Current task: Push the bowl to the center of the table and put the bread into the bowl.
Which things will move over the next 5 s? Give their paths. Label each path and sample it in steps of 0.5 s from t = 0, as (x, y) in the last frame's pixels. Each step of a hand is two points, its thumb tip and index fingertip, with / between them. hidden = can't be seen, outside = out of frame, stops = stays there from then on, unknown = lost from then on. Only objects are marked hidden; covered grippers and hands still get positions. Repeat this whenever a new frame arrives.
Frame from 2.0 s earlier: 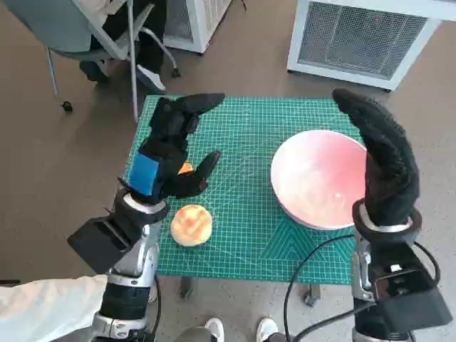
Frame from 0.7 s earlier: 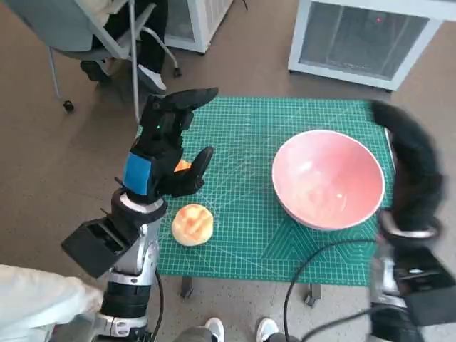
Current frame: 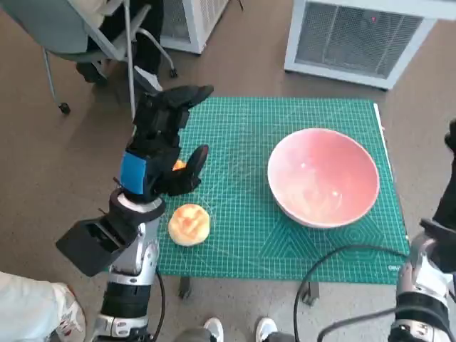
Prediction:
pink bowl: (326, 180) (326, 180) (326, 180) (310, 176) (291, 172) (286, 172) (280, 171) (274, 171) stops
left robot hand: (206, 147)/(212, 88) (204, 146)/(209, 88) (201, 145)/(207, 88) (195, 147)/(200, 90) (189, 149)/(193, 93) (174, 154)/(180, 98) (159, 159)/(167, 103) (145, 164)/(155, 108) (142, 181)/(163, 129) (147, 187)/(172, 138) (162, 189)/(185, 147)
right robot hand: (455, 160)/(454, 123) (455, 154)/(441, 138) (426, 152)/(399, 141) (399, 143)/(371, 134) (373, 131)/(346, 125) (382, 120)/(344, 103) (390, 110)/(341, 81) (399, 99)/(338, 59) (378, 121)/(328, 85) (374, 132)/(323, 90) (373, 132)/(323, 89)

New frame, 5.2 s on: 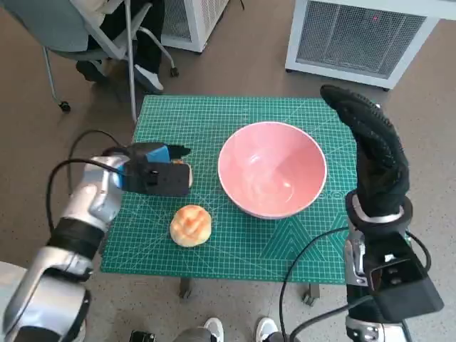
long striped bread: (167, 176) (167, 176) (181, 147) (196, 119) (216, 113) (246, 139) (264, 162) (265, 179) (269, 185) (279, 181) (278, 181)
left robot hand: (168, 190)/(190, 150) (171, 190)/(190, 162) (184, 165)/(208, 132) (197, 140)/(225, 101) (215, 134)/(248, 95) (240, 156)/(279, 125) (247, 169)/(291, 137) (226, 169)/(277, 122) (189, 186)/(237, 143) (162, 225)/(206, 189) (172, 243)/(211, 211)
right robot hand: (372, 132)/(323, 89) (373, 133)/(324, 90) (373, 134)/(325, 92) (374, 135)/(326, 93) (375, 137)/(328, 95) (377, 142)/(333, 99) (378, 145)/(336, 102) (379, 146)/(338, 103) (379, 147)/(338, 104) (377, 148)/(335, 105) (375, 148)/(331, 105)

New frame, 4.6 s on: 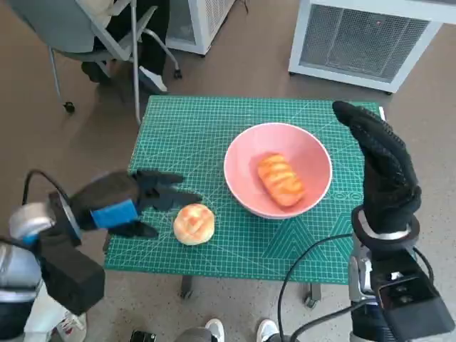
round bread bun: (191, 225) (191, 225) (196, 220) (187, 215) (172, 204) (189, 162) (240, 144) (261, 154) (256, 168) (256, 176) (256, 185)
left robot hand: (157, 234)/(201, 198) (175, 246)/(214, 214) (190, 238)/(224, 208) (184, 233)/(215, 207) (170, 222)/(196, 199) (191, 181)/(215, 155) (239, 164)/(267, 143) (255, 171)/(291, 146) (247, 172)/(282, 134) (245, 156)/(265, 102) (243, 140)/(248, 70)
right robot hand: (377, 148)/(335, 105) (374, 148)/(331, 105) (375, 147)/(331, 104) (377, 148)/(334, 105) (379, 149)/(338, 106) (377, 147)/(335, 104) (374, 144)/(332, 102) (378, 142)/(336, 99) (385, 139)/(345, 95) (392, 133)/(354, 87) (398, 127)/(363, 79)

